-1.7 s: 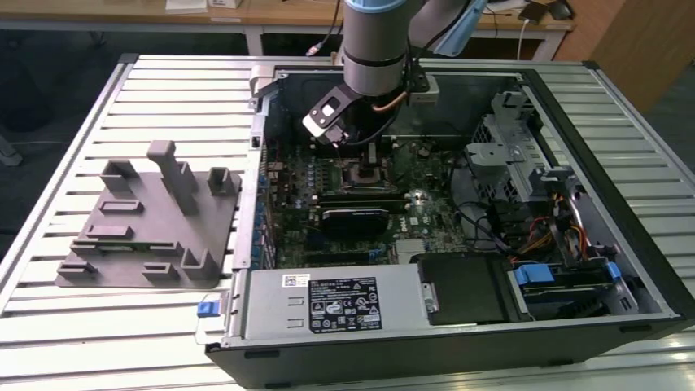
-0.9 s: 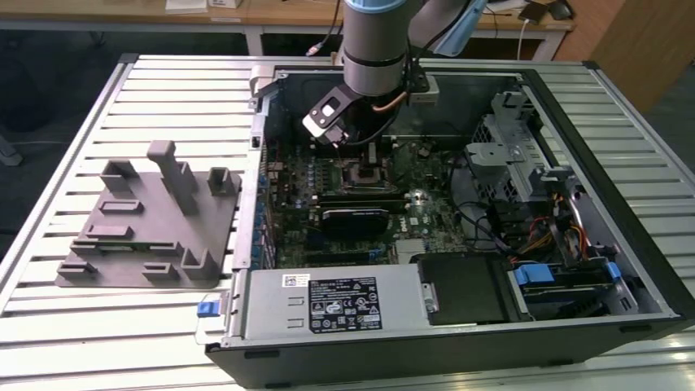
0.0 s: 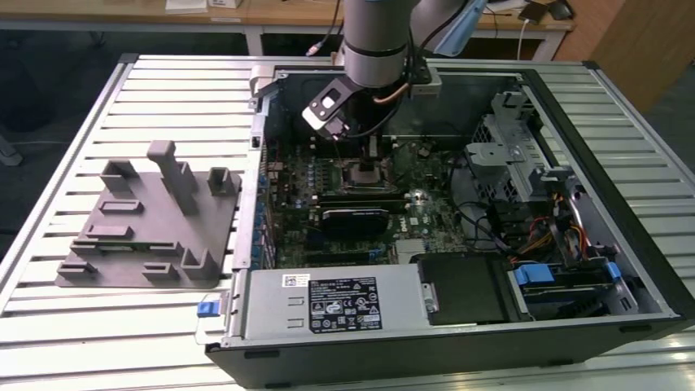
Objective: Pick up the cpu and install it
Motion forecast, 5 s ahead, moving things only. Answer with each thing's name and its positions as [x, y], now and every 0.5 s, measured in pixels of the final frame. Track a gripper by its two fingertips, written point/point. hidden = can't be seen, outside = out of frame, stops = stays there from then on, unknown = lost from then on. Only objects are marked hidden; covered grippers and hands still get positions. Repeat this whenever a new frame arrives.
gripper: [366, 173]/[366, 173] [367, 169]/[367, 169] [367, 165]/[367, 164] [368, 161]/[368, 161] [368, 161]/[368, 160] [368, 160]/[368, 160] [368, 160]/[368, 159] [369, 157]/[368, 157] [369, 154]/[369, 154] stops

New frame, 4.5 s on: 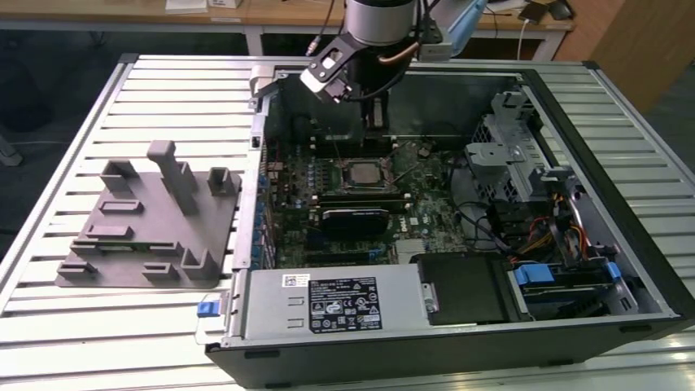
gripper: [369, 150]/[369, 150] [370, 149]/[370, 149] [371, 149]/[370, 149] [375, 149]/[375, 149] [381, 149]/[381, 149] [389, 149]/[389, 149] [398, 149]/[398, 149] [408, 149]/[408, 148] [416, 149]/[416, 148] [423, 149]/[423, 149] [425, 151]/[425, 151]

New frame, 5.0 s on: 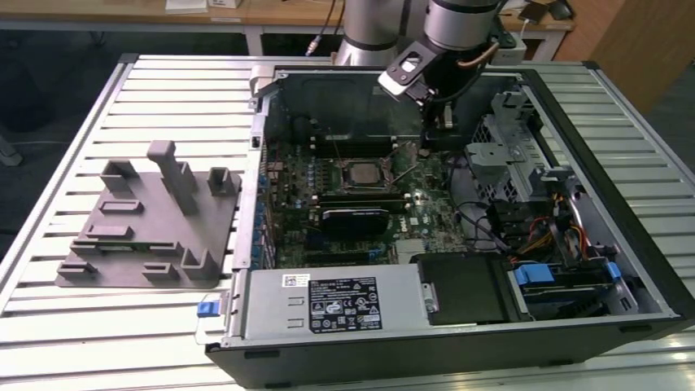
metal CPU socket load plate: [403, 165] [403, 165] [403, 165] [403, 165] [402, 165] [402, 164] [402, 164] [401, 163] [396, 162] [391, 160] [385, 161]
gripper: [425, 151]/[425, 151] [425, 154]/[425, 154] [425, 157]/[425, 157] [425, 160]/[424, 160] [423, 162]/[423, 162] [422, 162]/[422, 162] [419, 163]/[419, 162] [415, 163]/[415, 163] [411, 163]/[411, 163] [406, 164]/[406, 164] [401, 165]/[401, 165]

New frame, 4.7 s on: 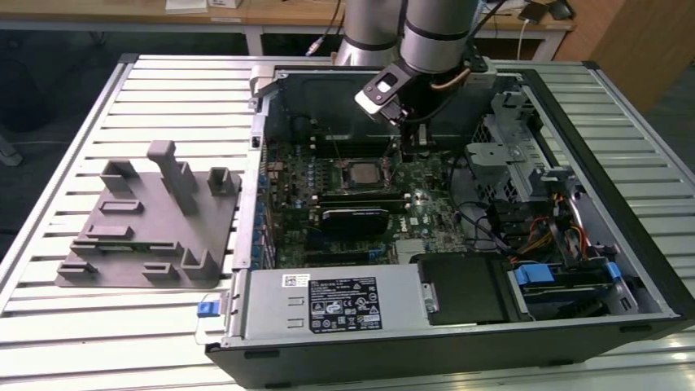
metal CPU socket load plate: [389, 160] [382, 162] [375, 164] [368, 168] [365, 174] stops
gripper: [404, 164]/[404, 164] [399, 165]/[399, 165] [395, 166]/[395, 166] [391, 167]/[391, 166] [387, 167]/[387, 167] [381, 168]/[381, 168] [377, 170]/[377, 170] [372, 171]/[372, 171] stops

